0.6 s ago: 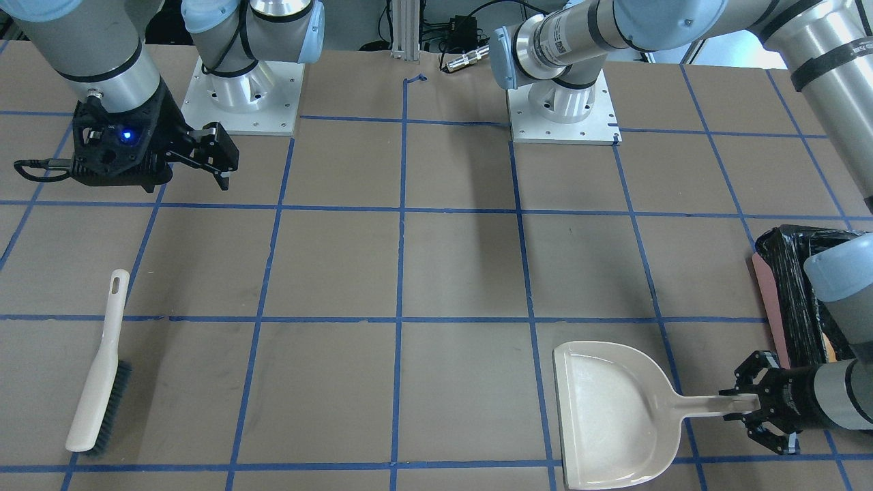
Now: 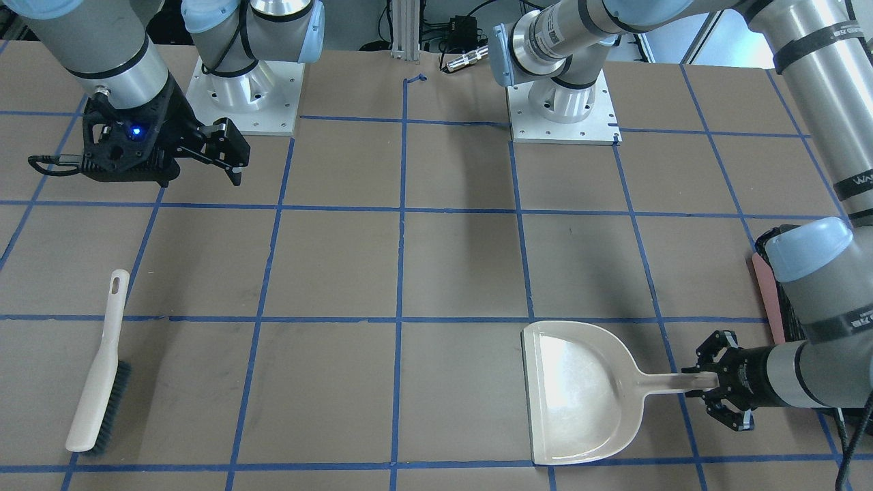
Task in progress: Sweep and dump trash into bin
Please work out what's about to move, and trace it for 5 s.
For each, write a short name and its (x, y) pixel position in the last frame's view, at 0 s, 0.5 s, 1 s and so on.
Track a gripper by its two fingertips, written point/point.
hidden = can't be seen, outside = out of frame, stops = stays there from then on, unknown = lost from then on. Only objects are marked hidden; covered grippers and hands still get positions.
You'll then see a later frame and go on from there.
robot's left gripper: (686, 373)/(689, 393) (681, 361)/(685, 381) (681, 356)/(685, 376) (683, 359)/(688, 379) (682, 361)/(686, 380) (686, 361)/(690, 381) (682, 354)/(689, 389) (713, 363)/(726, 410) (767, 359)/(779, 421) (785, 361)/(755, 410) (759, 361)/(709, 398)
robot's right gripper: (238, 181)/(172, 182) (246, 179)/(181, 177) (246, 181)/(182, 175) (255, 179)/(191, 173) stops

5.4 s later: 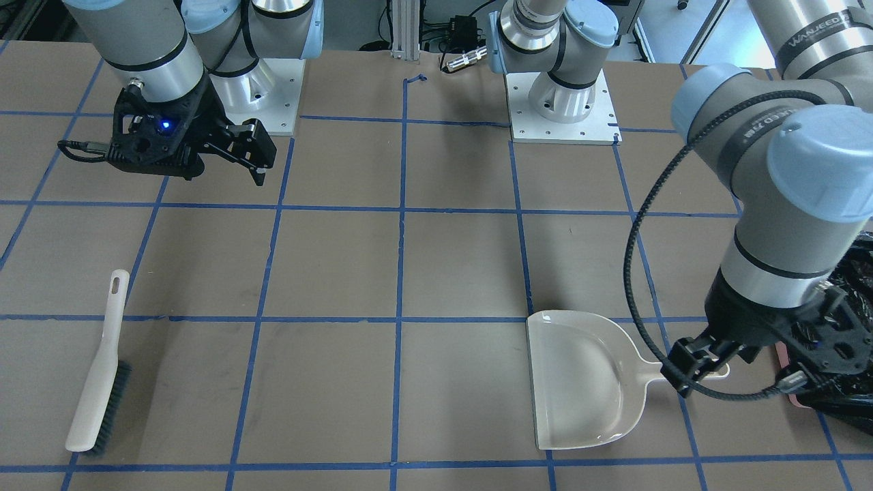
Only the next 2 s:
robot's left gripper: (739, 359)/(681, 391) (666, 319)/(598, 329) (636, 260)/(570, 261) (636, 233)/(571, 234) (637, 224)/(574, 226)

